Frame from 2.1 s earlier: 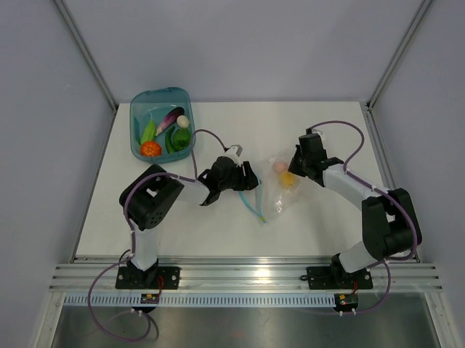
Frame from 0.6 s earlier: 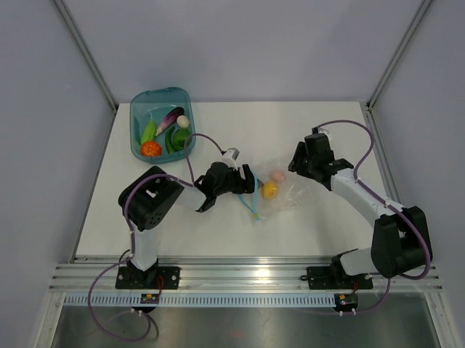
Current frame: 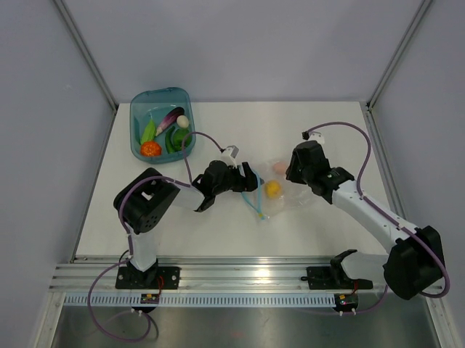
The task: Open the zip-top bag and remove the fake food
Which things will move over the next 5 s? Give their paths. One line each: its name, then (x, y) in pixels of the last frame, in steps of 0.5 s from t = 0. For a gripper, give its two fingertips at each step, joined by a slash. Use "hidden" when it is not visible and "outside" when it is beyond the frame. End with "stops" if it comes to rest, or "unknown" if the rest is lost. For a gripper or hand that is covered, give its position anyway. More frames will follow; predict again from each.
yellow toy fruit: (272, 189) (274, 191) (272, 192) (271, 194) (272, 195) (270, 196) (264, 196) hidden hidden hidden hidden
robot's left gripper: (250, 180)/(263, 181) (254, 182)/(267, 183) (256, 184)/(270, 185) (260, 185)/(274, 186) (267, 186)/(275, 187) (262, 188)/(277, 189) (260, 192)/(275, 194) (260, 193)/(272, 194) (243, 179)/(257, 180) (215, 166)/(229, 164) (185, 126)/(198, 118)
robot's right gripper: (287, 172)/(292, 173) (284, 185)/(287, 185) (279, 185)/(282, 186) (277, 185)/(277, 185) (277, 186)/(277, 186) (279, 185)/(279, 185) (279, 185)/(279, 185) (279, 185)/(279, 185) (281, 185)/(281, 185) stops

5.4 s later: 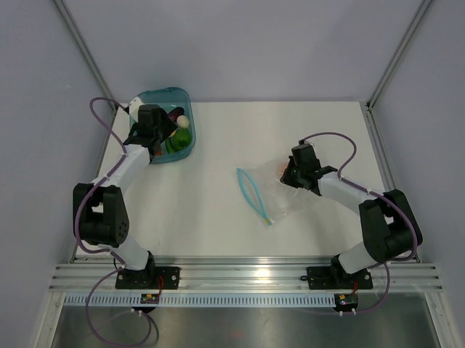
robot's left gripper: (161, 133)/(172, 123) (157, 141)/(172, 126) (156, 145)/(170, 128) (188, 168)/(198, 152) (218, 186)/(225, 181) (235, 190)/(240, 187) (246, 188)/(251, 186) (248, 186)/(255, 183) (250, 185)/(257, 182) (252, 187)/(260, 184) (253, 188)/(262, 184)
robot's right gripper: (282, 180)/(282, 180) (284, 177)/(284, 177) (287, 176)/(289, 177) (290, 168)/(302, 173) (294, 171)/(310, 177) (294, 171)/(309, 177) (291, 167)/(306, 173) (287, 154)/(301, 160) (290, 153)/(304, 158) (285, 160)/(297, 165) (286, 166)/(287, 166)

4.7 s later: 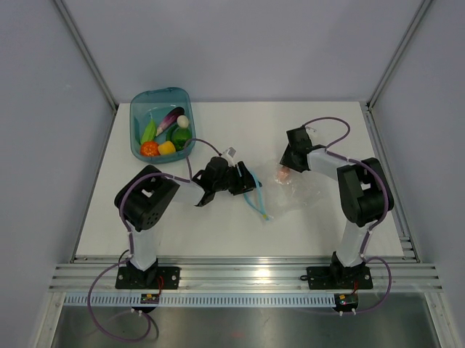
pinkish-brown toy egg: (284, 173) (281, 178) (275, 181) (268, 198) (271, 200) (272, 202) (266, 200) (263, 203) (260, 199) (251, 193) (241, 187)
robot's left gripper: (253, 188)/(261, 184) (253, 188)/(262, 185) (250, 191)/(259, 187) (255, 187)/(267, 184) (263, 192)/(276, 190) (265, 193)/(280, 194) (266, 194)/(276, 195) (263, 196)/(273, 197) (256, 192)/(266, 193) (250, 186)/(260, 186) (238, 181)/(248, 180)
robot's right gripper: (284, 163)/(293, 167) (285, 167)/(285, 167) (287, 158)/(287, 158) (287, 161)/(287, 161) (287, 162)/(287, 162) (287, 162)/(287, 162) (287, 162)/(287, 162) (289, 162)/(289, 162) stops

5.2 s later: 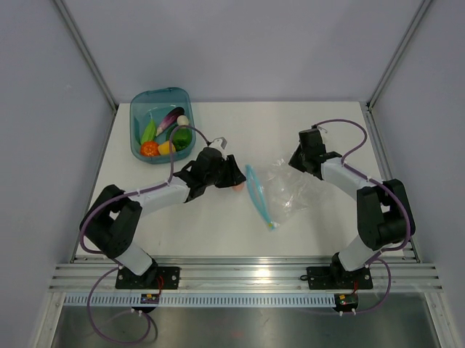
pinkish-brown toy egg: (238, 185) (222, 163) (191, 139) (168, 133) (160, 137) (160, 136) (161, 135) (158, 138) stops
robot's left gripper: (235, 179)/(244, 178) (218, 161)/(227, 157) (188, 135)/(195, 128) (159, 131)/(166, 123) (148, 134)/(157, 123) (144, 137)/(157, 120) (147, 151)/(159, 133) (164, 177)/(176, 160) (159, 180)/(172, 172) stops
robot's right gripper: (293, 163)/(293, 163) (288, 156)/(304, 163) (289, 148)/(307, 157) (287, 148)/(304, 156) (283, 148)/(300, 157) (282, 148)/(298, 157) (280, 147)/(297, 154) (287, 151)/(304, 157) (293, 163)/(310, 169) (306, 168)/(323, 177) (309, 168)/(325, 178)

